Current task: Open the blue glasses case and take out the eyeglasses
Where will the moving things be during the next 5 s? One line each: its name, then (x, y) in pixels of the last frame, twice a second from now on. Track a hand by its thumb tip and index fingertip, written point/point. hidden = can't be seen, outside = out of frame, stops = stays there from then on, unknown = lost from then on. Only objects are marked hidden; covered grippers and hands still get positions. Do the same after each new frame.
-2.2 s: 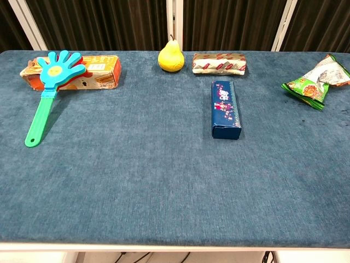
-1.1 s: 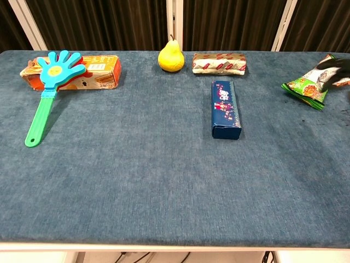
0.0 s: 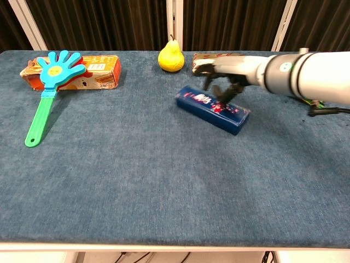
blue glasses case: (213, 110) (204, 116) (204, 116) (204, 116) (207, 117) (226, 121) (238, 120) (235, 118) (234, 116) (231, 110) (230, 110)
right robot hand: (215, 87)/(205, 90) (203, 106)/(191, 101) (214, 120)/(200, 95) (208, 116)/(197, 100) (211, 114)/(202, 103) (231, 109)/(222, 105) (239, 106)/(226, 88) (231, 119)/(206, 72) (214, 133)/(189, 82) (192, 100)/(181, 81) (192, 104)/(184, 101)

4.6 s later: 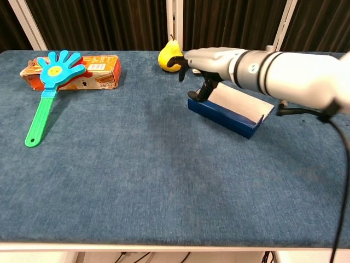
blue glasses case: (230, 108) (230, 110) (255, 109) (255, 109) (242, 117) (233, 123) (233, 123) (233, 123) (232, 123) (225, 112) (220, 105)
wire-rimmed eyeglasses: hidden hidden hidden (242, 108) (228, 110) (217, 111) (217, 111) (217, 111) (217, 110) (213, 97) (213, 94)
right robot hand: (189, 93)/(180, 81) (193, 106)/(185, 106) (232, 105)/(221, 93) (245, 113)/(224, 76) (213, 109)/(197, 75) (186, 100)/(178, 72) (218, 107)/(207, 90) (216, 104)/(203, 96) (216, 102)/(208, 98) (212, 88)/(205, 83) (210, 80)/(203, 74)

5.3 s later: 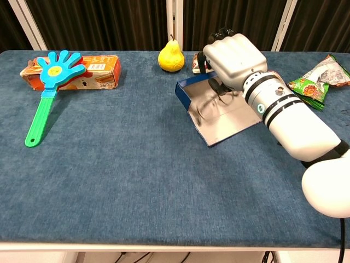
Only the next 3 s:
blue glasses case: (219, 106) (218, 112) stops
wire-rimmed eyeglasses: (218, 102) (238, 131) (238, 131) (238, 131) (222, 131) (196, 130) (150, 159)
right robot hand: (210, 80)/(203, 74) (206, 92)/(200, 86) (225, 109)/(211, 87) (239, 128)/(226, 115) (224, 131)/(216, 125) (197, 126)/(192, 122) (160, 142)/(127, 113)

